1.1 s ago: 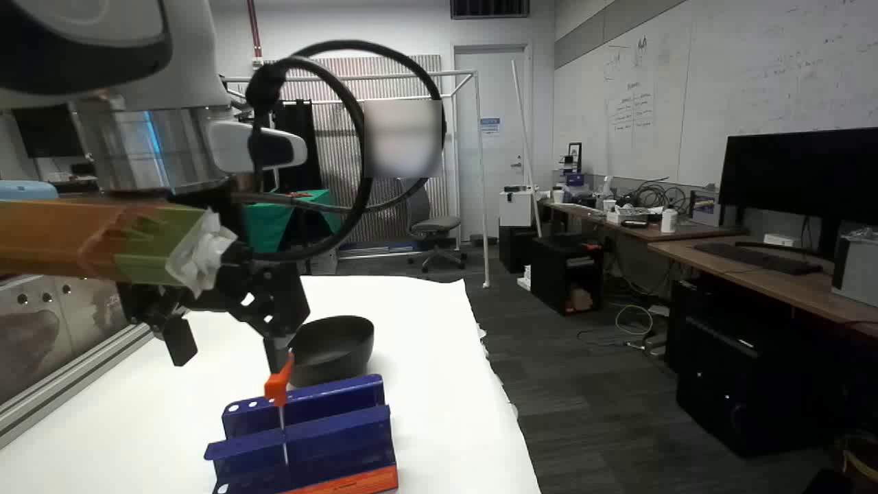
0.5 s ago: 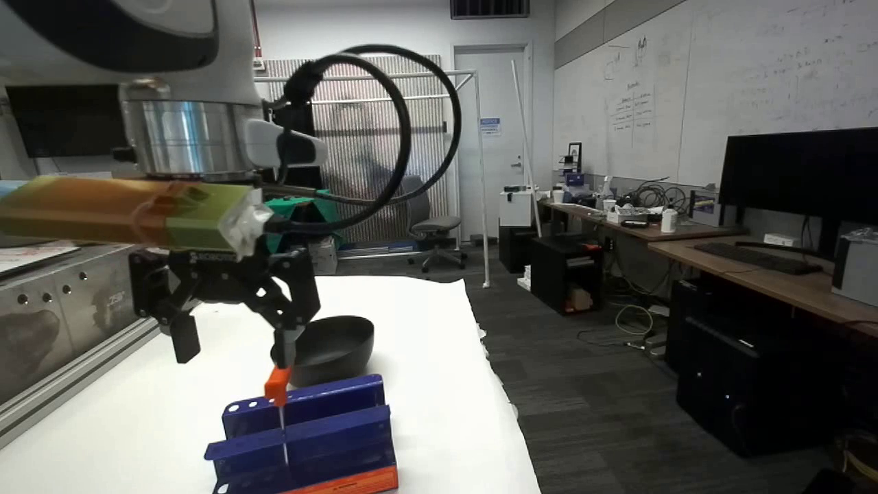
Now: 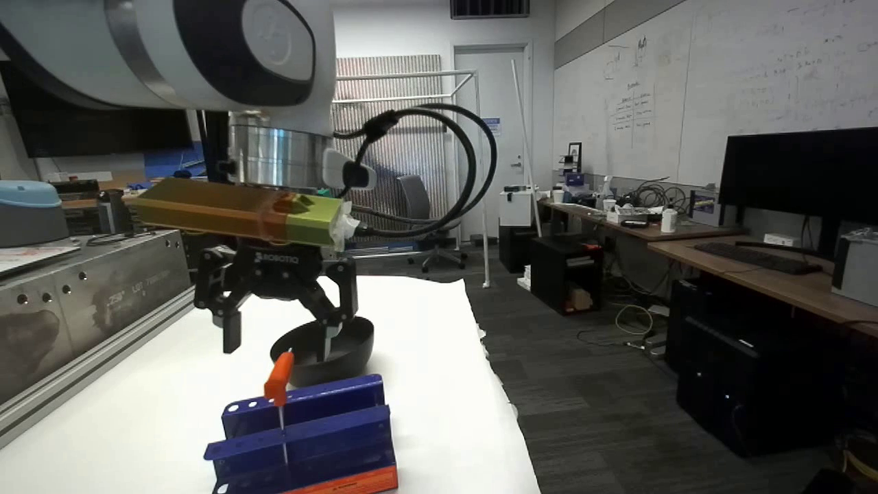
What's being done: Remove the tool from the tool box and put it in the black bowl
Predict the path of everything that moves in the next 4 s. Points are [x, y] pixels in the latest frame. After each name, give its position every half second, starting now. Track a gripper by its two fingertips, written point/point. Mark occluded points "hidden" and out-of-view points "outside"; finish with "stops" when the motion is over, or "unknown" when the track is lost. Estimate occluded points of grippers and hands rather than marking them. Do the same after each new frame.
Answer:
orange T-handle hex key: [280, 399] [280, 399] [292, 397] [281, 333] [277, 280] [299, 276] [315, 317] [334, 338] [356, 349]
gripper: [319, 359]/[235, 352] [334, 379]/[262, 374] [311, 390]/[285, 388] [298, 337]/[279, 336] [275, 231]/[259, 227] [311, 254]/[301, 247] [328, 300]/[320, 292] [347, 313]/[319, 286] [336, 307]/[296, 276]

